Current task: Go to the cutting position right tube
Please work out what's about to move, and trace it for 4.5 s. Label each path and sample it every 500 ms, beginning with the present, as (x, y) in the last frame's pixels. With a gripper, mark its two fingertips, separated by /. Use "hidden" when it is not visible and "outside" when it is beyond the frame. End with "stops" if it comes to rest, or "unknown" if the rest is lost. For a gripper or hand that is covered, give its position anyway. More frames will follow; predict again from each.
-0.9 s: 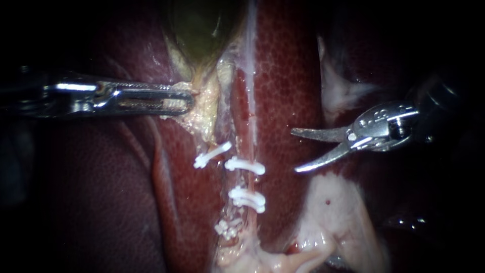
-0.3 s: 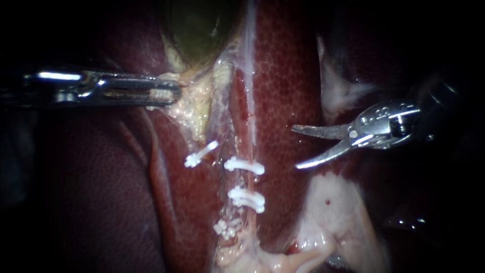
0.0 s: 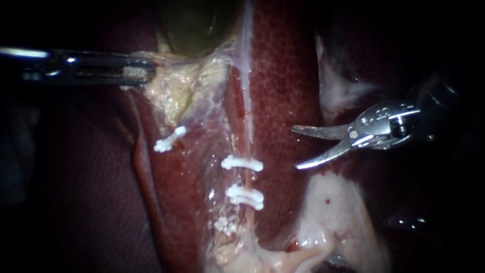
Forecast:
thin pale pink tube: (249, 133) (245, 133) (245, 133) (246, 133) (246, 133) (245, 133) (244, 133) (241, 135) stops
white surgical clip: (170, 140) (161, 133) (161, 133) (163, 134) (164, 134) (164, 134) (164, 135) stops
white surgical clip: (242, 163) (239, 162) (240, 162) (241, 162) (240, 162) (239, 162) (235, 164) (230, 170) (227, 173) (225, 174)
pair of white surgical clips: (245, 196) (243, 195) (243, 195) (243, 195) (243, 195) (241, 196) (238, 197) (234, 203) (232, 206) (230, 208)
left gripper: (155, 67)/(154, 79) (144, 59)/(142, 70) (145, 60)/(143, 71) (146, 61)/(145, 71) (148, 61)/(146, 72) (148, 61)/(146, 72) (149, 62)/(148, 73) (150, 62)/(149, 73) stops
right gripper: (292, 128)/(296, 167) (291, 133)/(296, 172) (276, 158)/(274, 192) (257, 169)/(255, 202) (248, 176)/(246, 206) (239, 177)/(236, 206) (224, 177)/(229, 204) (210, 184)/(217, 210) (206, 187)/(214, 214) (204, 189)/(211, 216)

